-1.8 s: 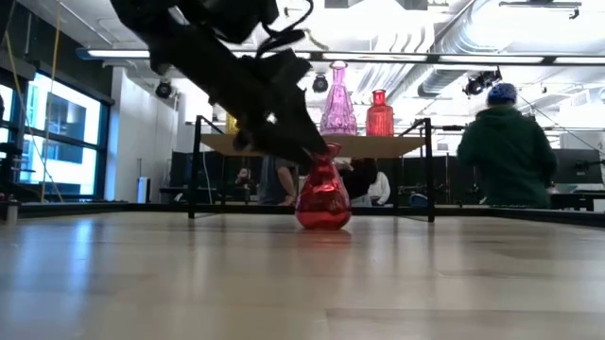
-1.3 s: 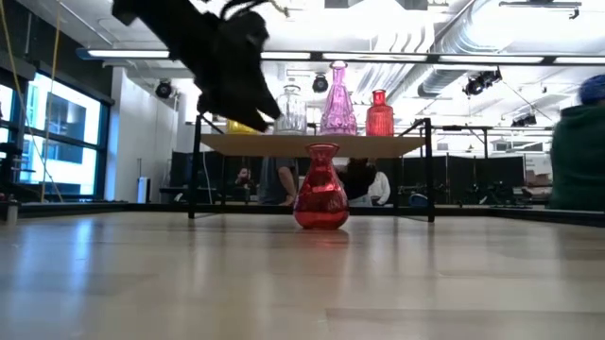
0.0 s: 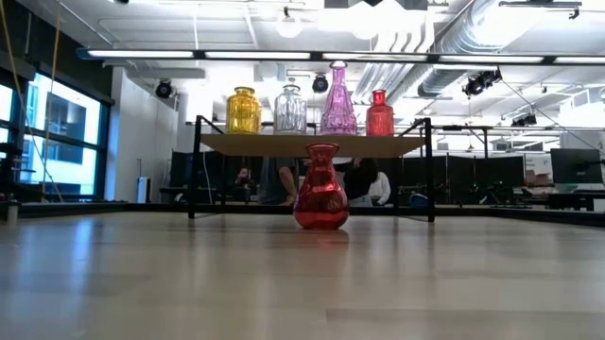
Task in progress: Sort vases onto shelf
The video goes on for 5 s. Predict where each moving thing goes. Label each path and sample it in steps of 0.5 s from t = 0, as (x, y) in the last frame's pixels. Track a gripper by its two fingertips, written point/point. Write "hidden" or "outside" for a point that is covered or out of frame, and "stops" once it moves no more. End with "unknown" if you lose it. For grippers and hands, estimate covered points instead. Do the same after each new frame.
robot's left gripper: outside (120, 4)/outside (112, 51)/(76, 20) (116, 67)/(83, 40) stops
robot's right gripper: outside outside outside outside (317, 32)/(324, 40) (336, 38)/(342, 43) outside (392, 36)/(399, 41) (384, 80)/(404, 90) (361, 115)/(381, 126) (330, 145)/(351, 155)

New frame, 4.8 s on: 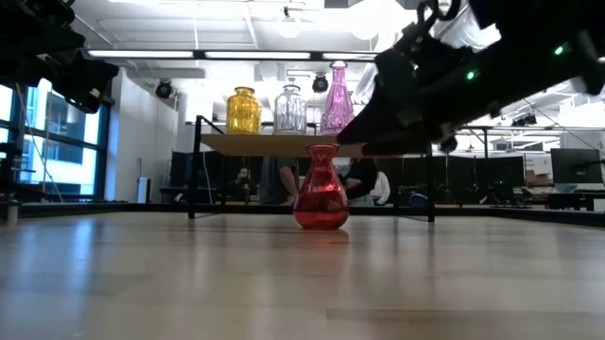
red pear-shaped glass vase: (321, 188) (321, 188) (321, 188) (319, 187) (333, 162) (360, 123) (384, 90) (390, 96) (396, 84) (394, 93) (393, 100)
robot's right gripper: (344, 138)/(365, 149) (317, 156)/(339, 165) (304, 164)/(327, 172) (307, 169)/(317, 173) (312, 164)/(320, 167) (334, 122)/(342, 125) (368, 74)/(376, 76) (377, 84)/(386, 85) (383, 68)/(391, 70) (379, 77)/(386, 82) (388, 83)/(394, 87)

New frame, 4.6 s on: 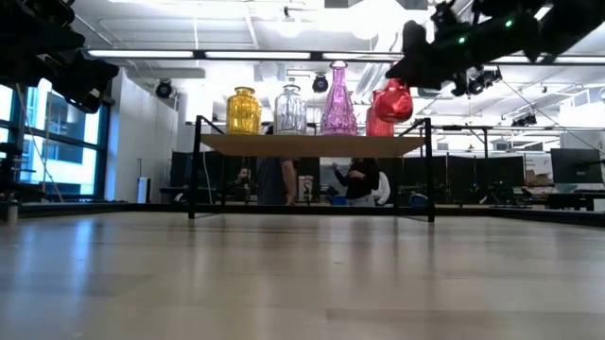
red pear-shaped glass vase: (393, 94) (393, 102) (392, 109) stops
robot's right gripper: (386, 77)/(393, 82) (386, 86)/(393, 89) (380, 95)/(386, 98) (379, 97)/(386, 101) (376, 96)/(385, 101) (374, 89)/(384, 95) (374, 90)/(385, 95) (372, 82)/(383, 87) (396, 30)/(403, 43) (443, 35)/(441, 52) (464, 55)/(456, 71)

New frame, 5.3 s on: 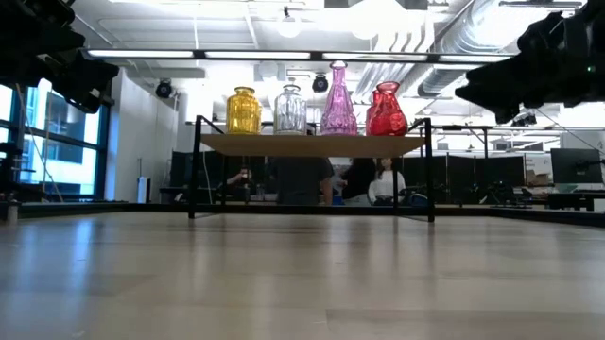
robot's right gripper: (465, 77)/(455, 91) (465, 95)/(457, 110) stops

